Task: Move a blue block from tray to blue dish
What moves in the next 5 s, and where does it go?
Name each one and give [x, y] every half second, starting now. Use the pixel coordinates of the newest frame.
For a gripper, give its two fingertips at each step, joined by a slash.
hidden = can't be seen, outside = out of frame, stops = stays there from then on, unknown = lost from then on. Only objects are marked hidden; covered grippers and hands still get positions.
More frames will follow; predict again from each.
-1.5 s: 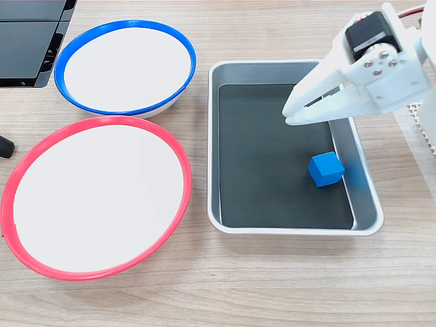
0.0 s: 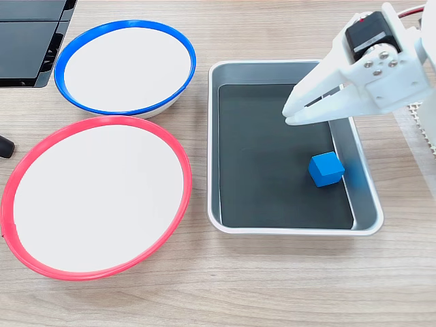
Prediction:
blue block: [326, 169] [326, 169] [326, 169] [324, 167] [320, 163] [313, 149] [227, 87] [117, 38] [127, 74] [125, 89] [125, 89]
white robot gripper: [287, 122]/[284, 114] [318, 87]/[316, 80] [347, 127]/[326, 96] [349, 167]/[321, 125] [335, 173]/[315, 140] [319, 166]/[308, 139] [224, 102]/[225, 82] [105, 48]/[117, 35] [121, 65]/[126, 49] [149, 63]/[150, 44] [215, 86]/[214, 74]

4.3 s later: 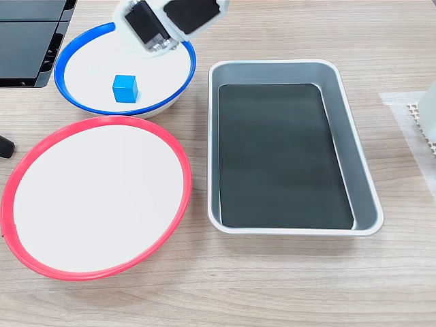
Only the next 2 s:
white robot gripper: [123, 53]/[124, 33] [188, 77]/[188, 62] [254, 100]/[253, 91] [280, 112]/[277, 104] [285, 116]/[283, 107]

